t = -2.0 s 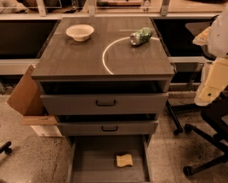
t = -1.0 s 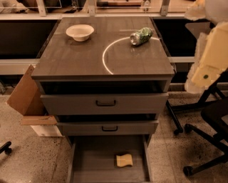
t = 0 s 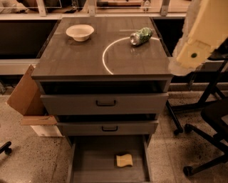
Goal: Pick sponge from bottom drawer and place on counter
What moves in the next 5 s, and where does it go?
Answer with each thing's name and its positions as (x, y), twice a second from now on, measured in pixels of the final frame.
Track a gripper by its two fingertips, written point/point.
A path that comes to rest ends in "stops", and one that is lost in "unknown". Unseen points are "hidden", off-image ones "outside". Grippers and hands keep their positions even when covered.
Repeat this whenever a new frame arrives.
robot gripper: (175, 0)/(176, 72) (173, 0)/(175, 75) (168, 0)/(171, 83) (156, 33)/(161, 108) (151, 49)/(156, 118) (144, 65)/(150, 128) (136, 87)/(144, 143) (132, 102)/(139, 155) (131, 103)/(138, 154) (128, 122)/(136, 168) (126, 133)/(133, 174)

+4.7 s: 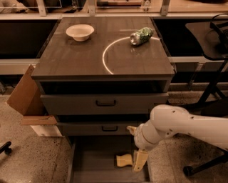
robot gripper: (127, 127)/(135, 171) (126, 136)/(132, 176) (125, 139)/(130, 178) (124, 140)/(129, 178) (121, 142)/(124, 178) (120, 142)/(124, 178) (120, 143)/(125, 177) (120, 143)/(125, 175) (120, 142)/(125, 172) stops

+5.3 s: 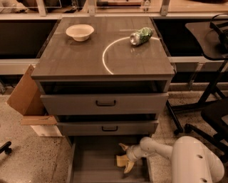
yellow sponge: (124, 160) (124, 160) (124, 160) (124, 160) (124, 160) (127, 158) (130, 156) (132, 154) (131, 154) (131, 153) (130, 151)
robot gripper: (119, 144)/(125, 173) (119, 145)/(125, 174) (118, 146)/(125, 174) (117, 150)/(123, 171) (117, 155)/(120, 168) (120, 153)/(123, 165) (123, 150)/(126, 163) (125, 148)/(128, 161) (124, 149)/(128, 161) (122, 149)/(127, 160) (121, 146)/(126, 158)

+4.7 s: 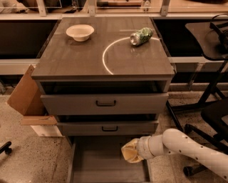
yellow sponge: (131, 153) (130, 150) (129, 148) (128, 143) (128, 136) (130, 127) (134, 109) (134, 107) (133, 93) (129, 74) (126, 60)
robot gripper: (122, 149)/(127, 160) (120, 145)/(125, 158) (119, 142)/(123, 155) (118, 136)/(123, 151) (118, 130)/(123, 145) (120, 120)/(125, 136) (125, 100)/(129, 119) (125, 99)/(128, 117) (123, 85)/(125, 104) (118, 65)/(120, 82) (116, 51)/(118, 67)

